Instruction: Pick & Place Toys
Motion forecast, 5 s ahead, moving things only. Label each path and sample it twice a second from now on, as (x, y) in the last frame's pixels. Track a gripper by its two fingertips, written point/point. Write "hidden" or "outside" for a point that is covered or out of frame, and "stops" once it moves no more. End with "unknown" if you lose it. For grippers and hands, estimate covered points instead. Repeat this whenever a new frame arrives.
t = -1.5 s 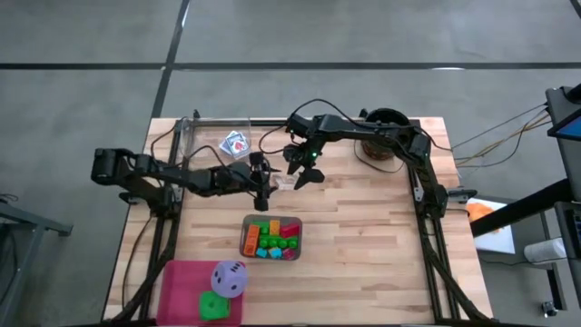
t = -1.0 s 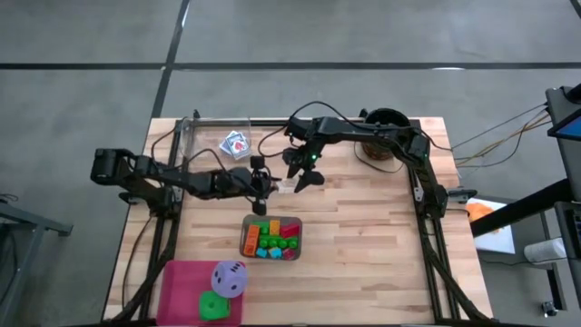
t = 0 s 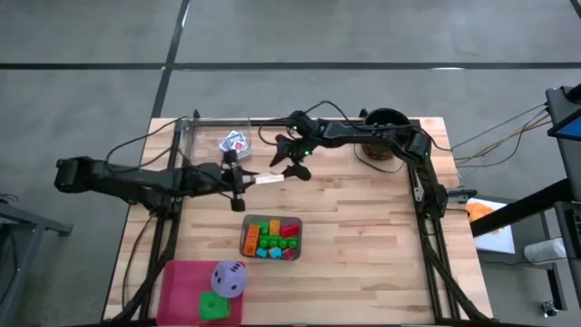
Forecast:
orange and white card box: (268, 179) (260, 174) (251, 168) (249, 166) (249, 164) (249, 163) (241, 145) (220, 129) (219, 133) (211, 142) (205, 150)
robot's left gripper: (259, 174)/(260, 178) (246, 169)/(247, 173) (242, 166)/(244, 170) (242, 165)/(244, 169) (242, 164)/(244, 169) (241, 161)/(243, 165) (233, 149)/(235, 152) (213, 137)/(216, 139) (208, 139)/(214, 143) (209, 136)/(219, 143) (221, 141)/(227, 152)
robot's right gripper: (277, 179)/(271, 167) (267, 164)/(267, 151) (277, 168)/(278, 152) (316, 190)/(316, 173) (337, 186)/(339, 169) (355, 186)/(356, 169) stops

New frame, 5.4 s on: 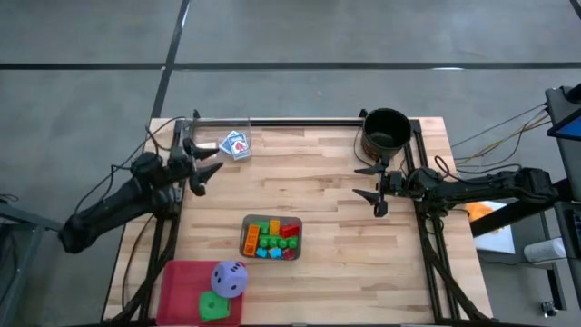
robot's left gripper: (220, 150)/(223, 163) (227, 167)/(228, 182) (230, 185)/(228, 202) (231, 186)/(228, 202) (231, 193)/(227, 209) (231, 194)/(226, 210) stops
robot's right gripper: (352, 189)/(353, 172) (352, 189)/(353, 172) (352, 189)/(353, 172) (352, 189)/(353, 172) (352, 189)/(353, 172) (358, 189)/(359, 172) (369, 187)/(370, 170) stops

